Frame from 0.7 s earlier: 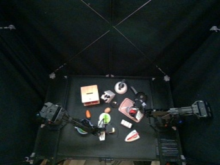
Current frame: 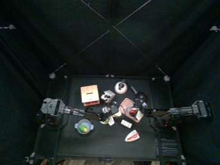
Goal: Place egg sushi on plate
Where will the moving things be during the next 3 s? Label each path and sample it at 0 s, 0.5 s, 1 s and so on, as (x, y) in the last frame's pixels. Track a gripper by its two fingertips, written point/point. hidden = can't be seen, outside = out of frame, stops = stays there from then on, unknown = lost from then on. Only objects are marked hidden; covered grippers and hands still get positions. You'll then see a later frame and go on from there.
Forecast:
yellow egg sushi: (118, 114) (122, 105) (125, 104) stops
robot's left gripper: (114, 117)/(116, 123) (119, 106)/(122, 111) (122, 104)/(126, 108) (123, 103)/(127, 107) stops

